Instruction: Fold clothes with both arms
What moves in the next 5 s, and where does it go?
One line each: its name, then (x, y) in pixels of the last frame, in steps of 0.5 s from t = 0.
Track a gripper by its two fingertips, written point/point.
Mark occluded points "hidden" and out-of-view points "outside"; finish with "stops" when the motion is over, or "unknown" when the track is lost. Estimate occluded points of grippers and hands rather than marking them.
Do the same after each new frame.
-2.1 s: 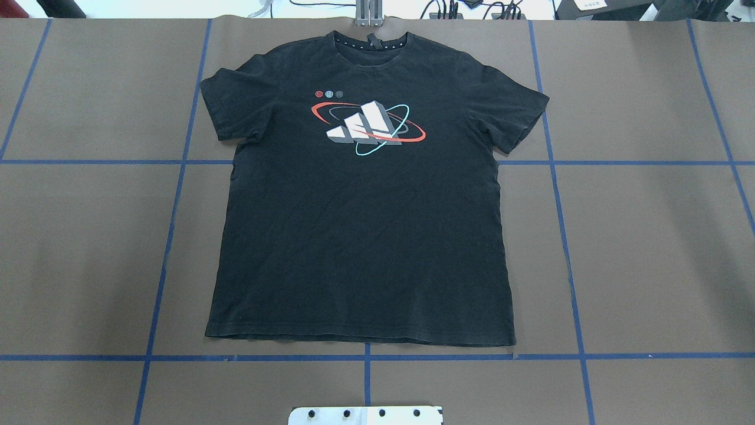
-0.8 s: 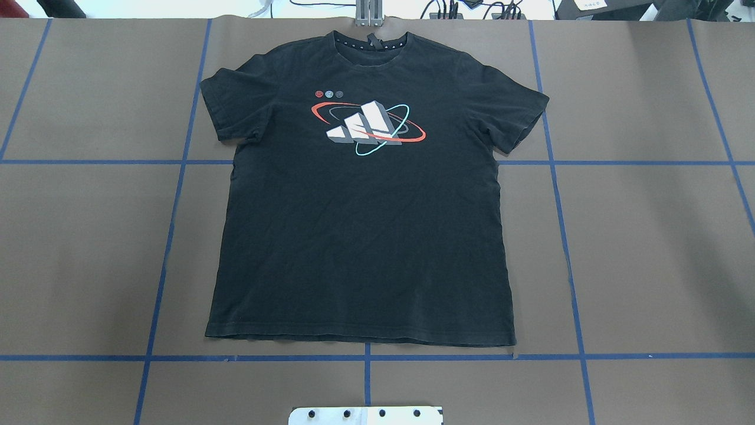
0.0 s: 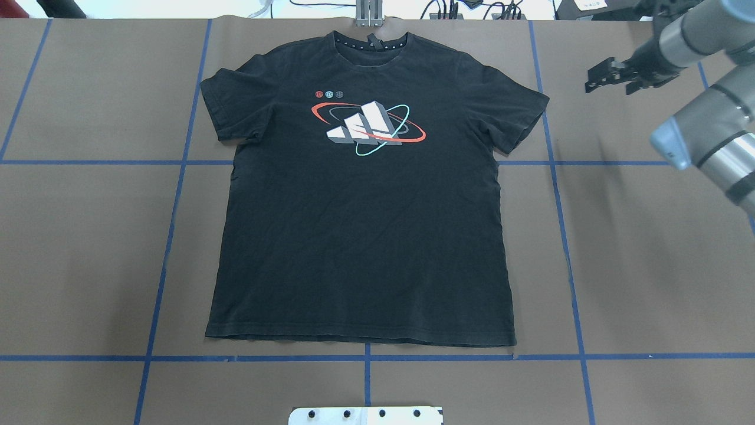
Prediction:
robot's left gripper: outside outside outside outside outside outside outside outside outside (28, 76)/(64, 85) (111, 78)/(145, 86)
robot's right gripper: (587, 88)/(624, 90) (540, 81)/(576, 79) (526, 80)/(560, 80) (529, 88)/(559, 89) (537, 92)/(556, 94) (536, 91)/(536, 91) (476, 92)/(476, 92) (439, 90)/(439, 90) (419, 90)/(423, 90) (396, 88)/(425, 96) (421, 113)/(462, 125)

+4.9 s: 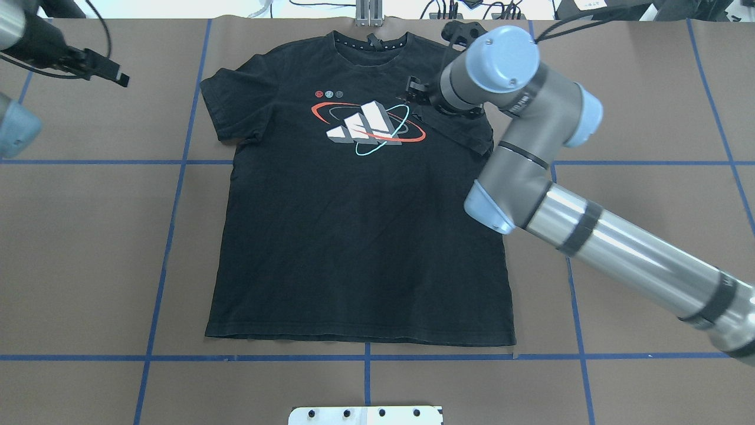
robot's left gripper: (92, 76)/(127, 84) (143, 75)/(175, 82) (171, 78)/(197, 78) (185, 81)/(203, 80) (190, 84)/(205, 83) (195, 87)/(208, 86) (198, 87)/(210, 86) (202, 86)/(205, 86) (213, 74)/(213, 74) (243, 69)/(243, 69) (275, 66)/(275, 66)
robot's right gripper: (410, 103)/(450, 114) (448, 131)/(493, 143) (462, 135)/(507, 147) (466, 134)/(511, 146) stops

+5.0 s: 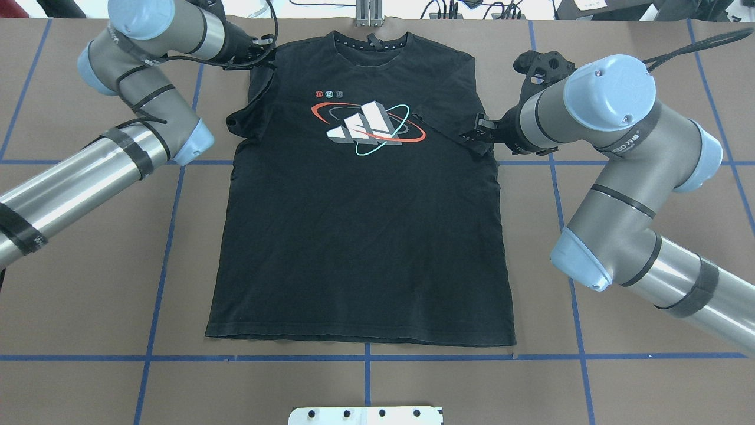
robot's left gripper: (275, 65)/(275, 65) (294, 65)/(294, 65) (298, 84)/(315, 78) (274, 106)/(307, 92) (247, 120)/(280, 106) (236, 118)/(268, 104) (233, 117)/(265, 103) (232, 117)/(265, 103) (229, 119)/(262, 105) (223, 120)/(256, 106) (223, 121)/(255, 107)
robot's right gripper: (468, 138)/(513, 149) (469, 140)/(513, 150) (466, 138)/(510, 149) (457, 152)/(498, 174) (478, 242)/(517, 268) (478, 306)/(511, 334) (493, 324)/(523, 350) (497, 328)/(523, 350) (498, 336)/(523, 356) (503, 340)/(518, 352) (511, 346)/(511, 346)

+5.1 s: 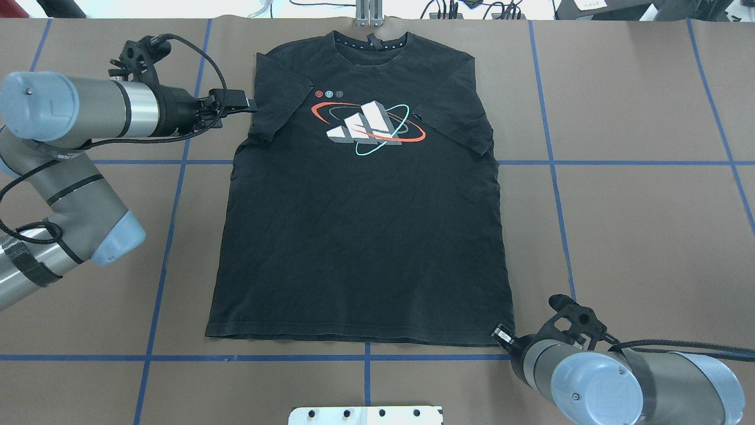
black printed T-shirt: (363, 194) (369, 198) (381, 213) (382, 213) (383, 214) (383, 215) (383, 215) (383, 215) (383, 215) (383, 215) (381, 222)
robot's left gripper: (223, 122)/(256, 108) (222, 146)/(253, 127) (201, 228)/(236, 205) (206, 303)/(245, 278) (210, 342)/(239, 323) (212, 353)/(238, 336) (214, 359)/(238, 345) (216, 361)/(237, 348) (219, 360)/(235, 350) (228, 355)/(228, 355) (216, 367)/(217, 366)
robot's right gripper: (511, 346)/(511, 346) (528, 355)/(528, 355) (542, 374)/(542, 374) (549, 377)/(549, 377) (551, 375)/(551, 375) (550, 374)/(550, 374) (550, 372)/(550, 372) (550, 373)/(550, 373) (549, 372)/(549, 372) (547, 372)/(547, 372) (554, 374)/(554, 374)

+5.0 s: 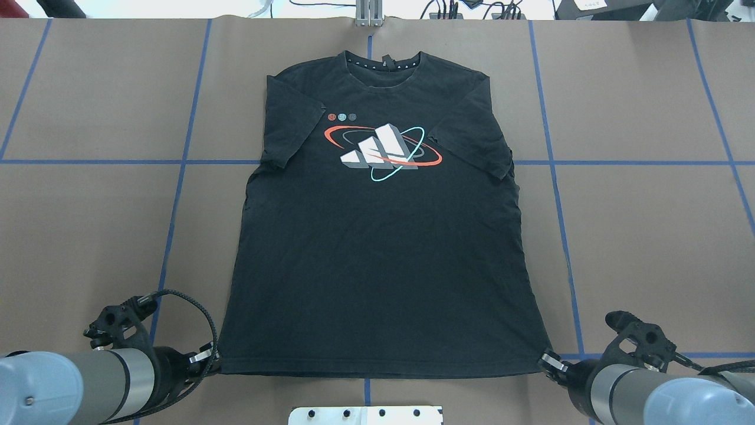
black printed T-shirt: (381, 222) (379, 246) (379, 241) (378, 200) (376, 178) (374, 168) (370, 159) (365, 152) stops
robot's left gripper: (216, 367)/(217, 367) (212, 400)/(212, 400) (214, 356)/(214, 356) (203, 259)/(204, 258) (209, 169)/(210, 169) (214, 137)/(214, 136) (222, 92)/(222, 92) (216, 94)/(216, 94) (216, 93)/(216, 93) stops
robot's right gripper: (554, 374)/(554, 374) (565, 393)/(565, 393) (568, 352)/(568, 352) (561, 249)/(561, 249) (548, 162)/(548, 162) (536, 121)/(536, 121) (513, 101)/(513, 101) (503, 90)/(503, 90) (495, 90)/(495, 90) stops

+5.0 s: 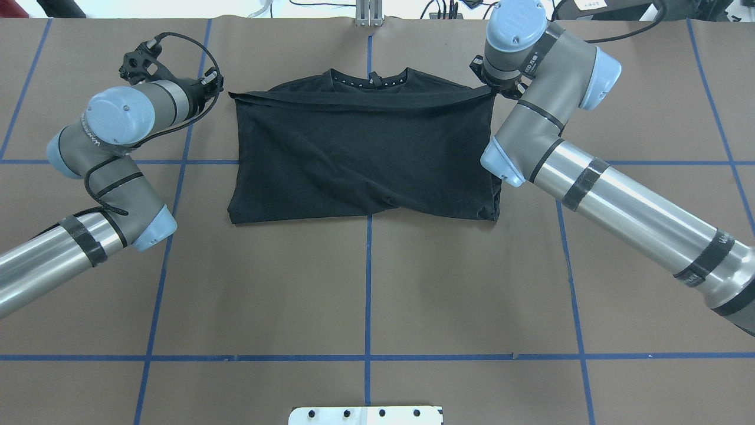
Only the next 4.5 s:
robot's left gripper: (217, 90)/(219, 88) (210, 94)/(220, 84) (208, 95)/(219, 84) stops
robot's right gripper: (496, 92)/(496, 92) (478, 79)/(490, 88) (476, 97)/(496, 114) (488, 150)/(508, 170) (476, 187)/(495, 207) (476, 204)/(496, 224) (482, 217)/(501, 236) (484, 223)/(492, 232) (487, 226)/(487, 226) (496, 226)/(496, 226)

